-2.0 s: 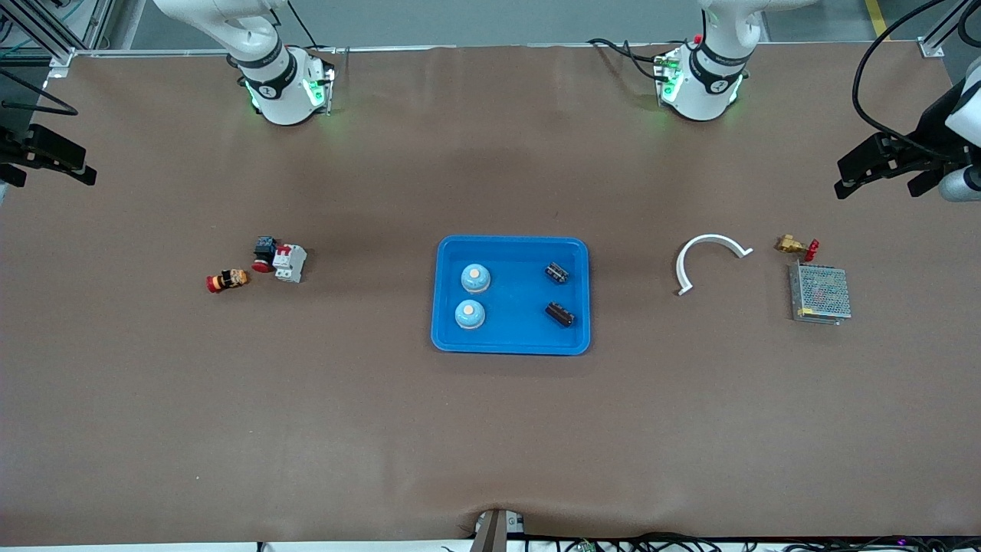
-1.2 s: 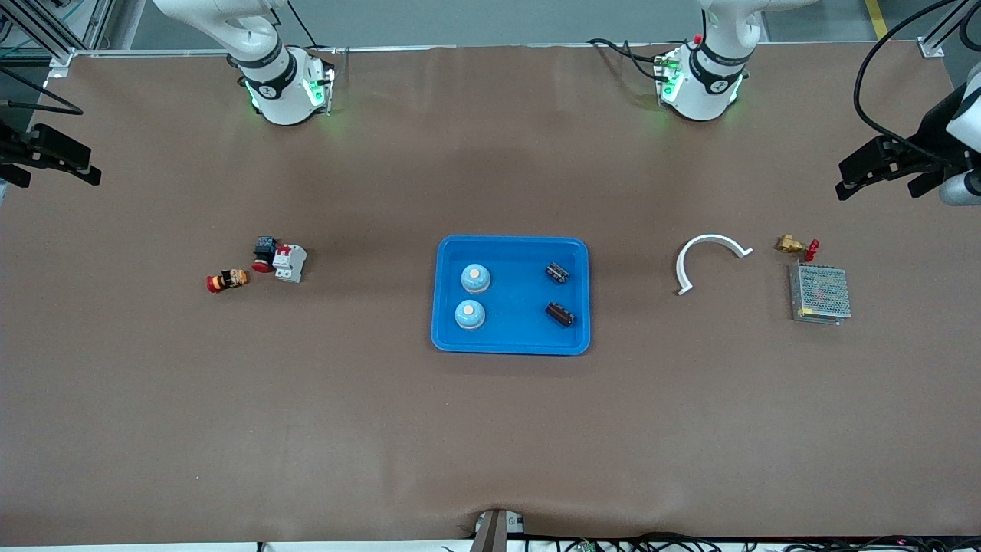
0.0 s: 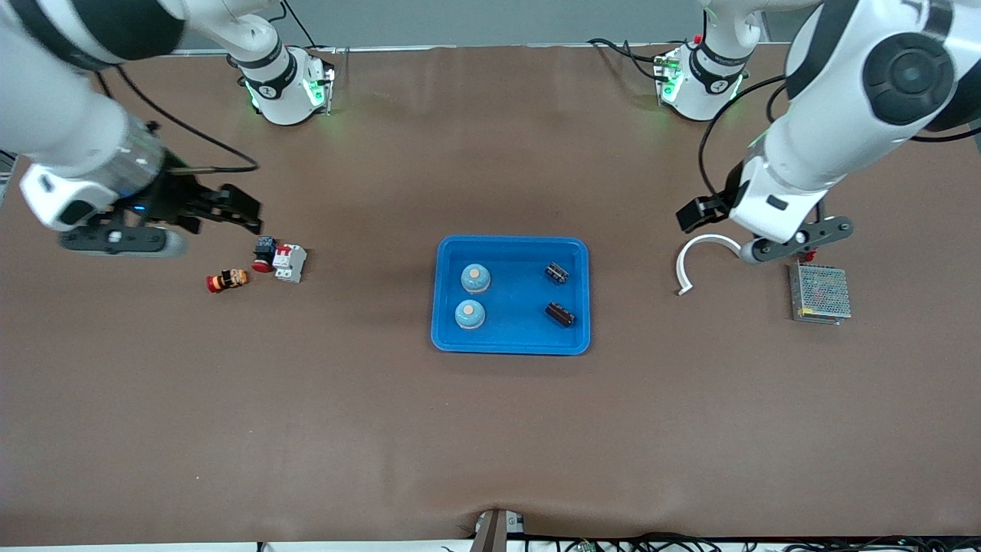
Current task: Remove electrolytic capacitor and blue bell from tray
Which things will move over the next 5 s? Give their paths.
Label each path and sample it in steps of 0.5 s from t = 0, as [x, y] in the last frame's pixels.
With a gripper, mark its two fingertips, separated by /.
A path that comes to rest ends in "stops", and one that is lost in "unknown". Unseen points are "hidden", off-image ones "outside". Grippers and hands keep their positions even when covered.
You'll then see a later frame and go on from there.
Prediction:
short black electrolytic capacitor: [556, 273] [556, 273] [556, 273] [556, 273] [556, 273] [556, 273] [556, 273] [556, 273] [555, 275] [575, 280] [618, 287]
robot's left gripper: [689, 226]/[742, 211] [655, 237]/[703, 218] [638, 248]/[681, 225] [599, 250]/[637, 224] [555, 262]/[585, 236] [545, 269]/[567, 247] [545, 274]/[564, 254] [544, 281]/[561, 262] [547, 279]/[556, 269] [547, 277]/[556, 267] [571, 277]/[582, 266]
robot's right gripper: [201, 228]/[258, 228] [267, 247]/[322, 248] [327, 273]/[379, 275] [377, 288]/[426, 288] [405, 289]/[451, 287] [391, 301]/[437, 296] [390, 304]/[437, 298] [381, 310]/[428, 301] [395, 303]/[441, 296] [398, 304]/[444, 297] [418, 295]/[463, 292]

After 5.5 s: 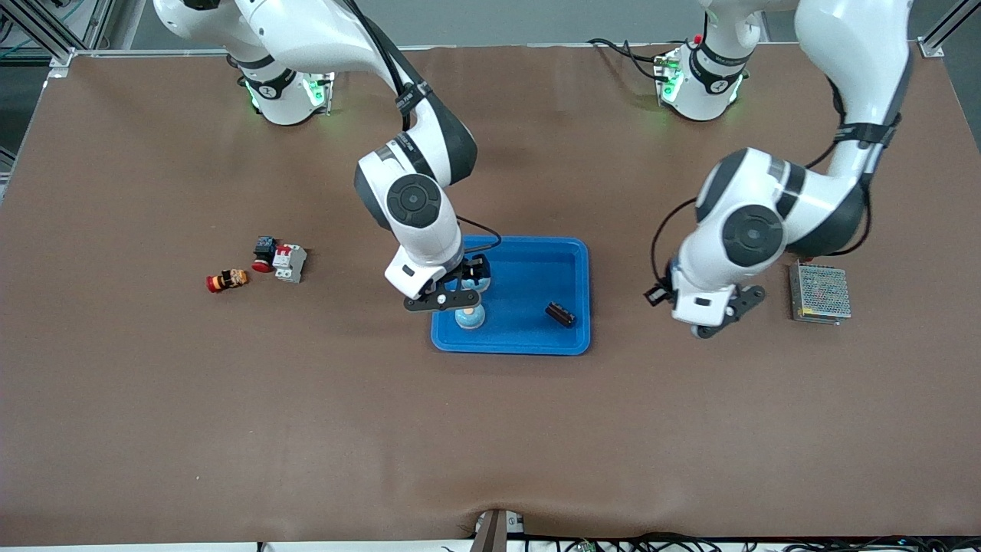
short black electrolytic capacitor: [659, 294] [731, 297] [764, 297] [762, 299] [758, 297] hidden hidden hidden [757, 296] stops
robot's left gripper: [656, 292]/[670, 282] [727, 297]/[741, 289] [761, 296]/[776, 289] [756, 297]/[770, 292] [751, 296]/[765, 290] [743, 307]/[781, 293] [719, 312]/[761, 297] [659, 321]/[696, 296] [610, 330]/[637, 300] [562, 323]/[582, 297] [556, 319]/[571, 299]
robot's right gripper: [431, 285]/[475, 280] [442, 282]/[484, 277] [449, 279]/[490, 272] [451, 279]/[491, 272] [451, 281]/[490, 275] [452, 283]/[491, 276] [456, 282]/[494, 274] [457, 281]/[495, 274] stops

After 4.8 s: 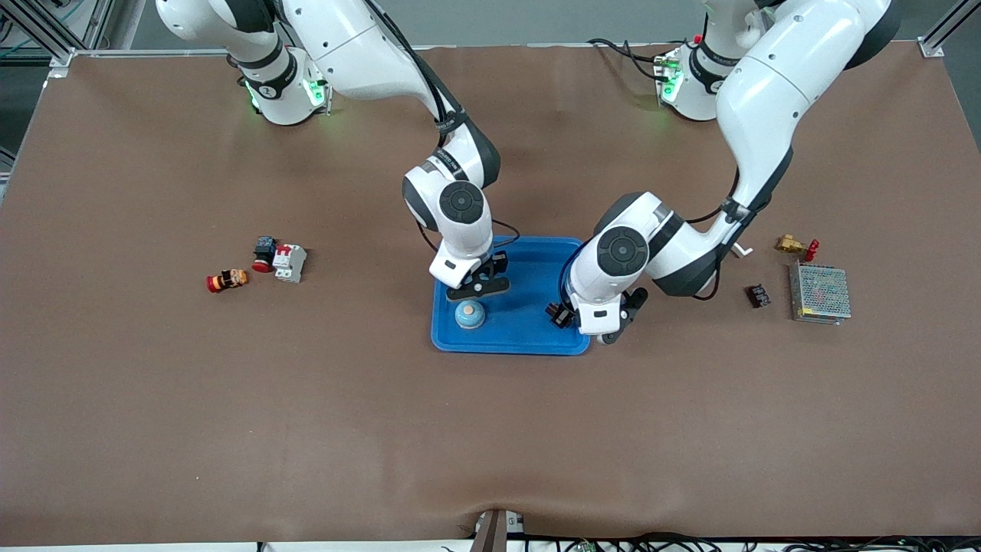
light blue bell: [475, 278] [478, 275] [417, 287] [327, 315] [276, 330] [256, 346] [246, 355] stops
dark brown electrolytic capacitor: [561, 314] [561, 314] [561, 314] [561, 317] [566, 328] [617, 327] [687, 327] [724, 315] [719, 300] [712, 294] [707, 293]
robot's left gripper: [559, 319]/[576, 297] [554, 322]/[569, 302] [555, 321]/[568, 303] [556, 320]/[564, 309] [558, 334]/[568, 323] [623, 331]/[637, 322] [684, 331]/[696, 321] [721, 319]/[733, 310] [716, 299]/[726, 290] [706, 295]/[717, 287] [708, 313]/[736, 291]
robot's right gripper: [463, 282]/[490, 276] [462, 279]/[490, 273] [399, 290]/[430, 279] [312, 321]/[341, 302] [259, 341]/[286, 318] [243, 360]/[265, 336] [231, 368]/[252, 343] stops

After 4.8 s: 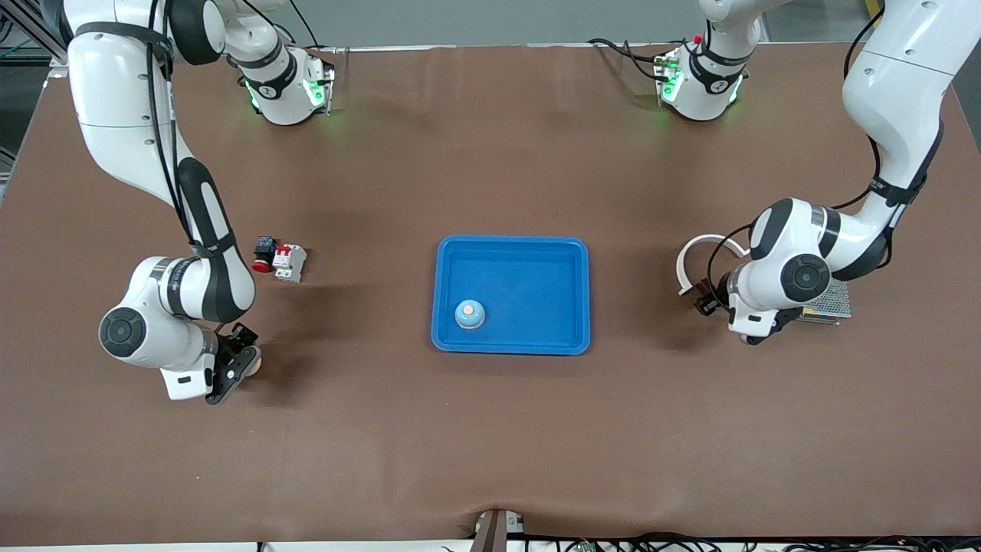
robot's left gripper: [703, 302]/[723, 286] [724, 328]/[756, 300] [758, 340]/[800, 318] [817, 296]/[874, 285] [852, 265]/[918, 256] [857, 253]/[924, 243] [849, 233]/[919, 225] [832, 227]/[902, 220] [854, 209]/[921, 206] [856, 200]/[924, 198] [858, 191]/[927, 189]
robot's right gripper: [234, 374]/[253, 349] [231, 375]/[254, 347] [226, 382]/[254, 348] [239, 369]/[276, 340] [292, 345]/[335, 327] [355, 329]/[402, 322] [396, 324]/[441, 323] [425, 312]/[469, 310] [434, 316]/[476, 313] [437, 318]/[478, 316] [442, 318]/[483, 315]

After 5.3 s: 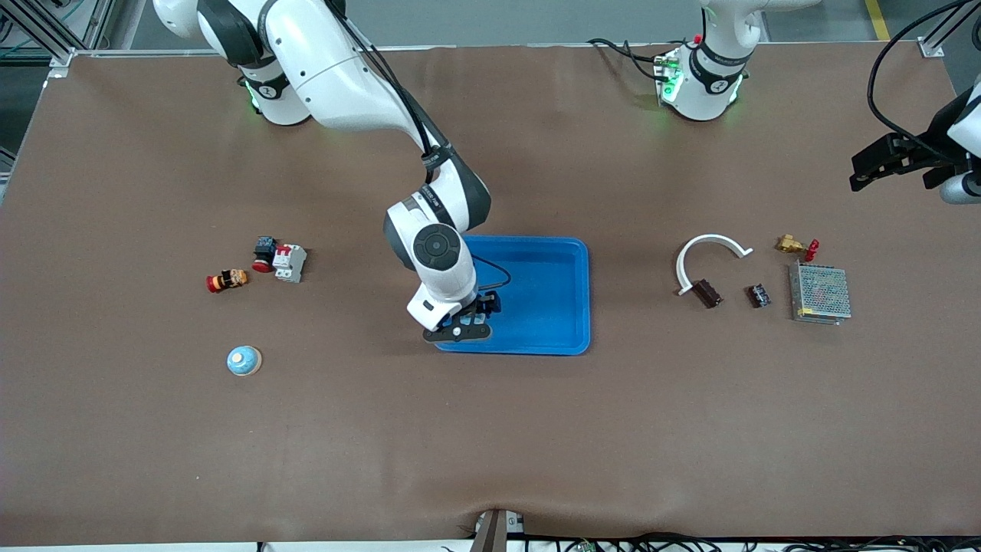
light blue bell: [469, 314] [469, 314] [469, 314] [469, 314] [469, 314] [469, 314] [459, 314] [411, 330] [365, 346] [331, 356] [297, 366]
robot's right gripper: [447, 317]/[487, 314] [451, 316]/[491, 313] [451, 316]/[490, 313] [451, 316]/[490, 313] [457, 317]/[484, 314] [457, 316]/[485, 314] [448, 307]/[476, 305] [397, 328]/[426, 320] [324, 363]/[352, 347] [288, 381]/[313, 361] [283, 384]/[306, 363]

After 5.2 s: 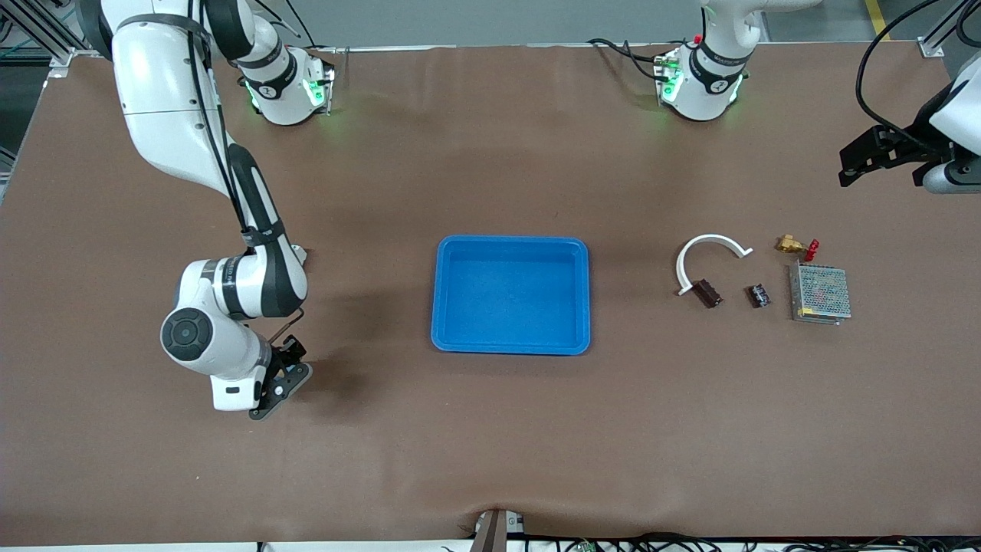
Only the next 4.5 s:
robot's right gripper: [275, 386]/[298, 365] [264, 389]/[286, 367] [260, 388]/[280, 365] [269, 385]/[289, 363] [265, 388]/[291, 360] [260, 385]/[291, 353] [199, 316]/[245, 290] [118, 241]/[173, 226] [32, 187]/[94, 180] outside/[59, 175]

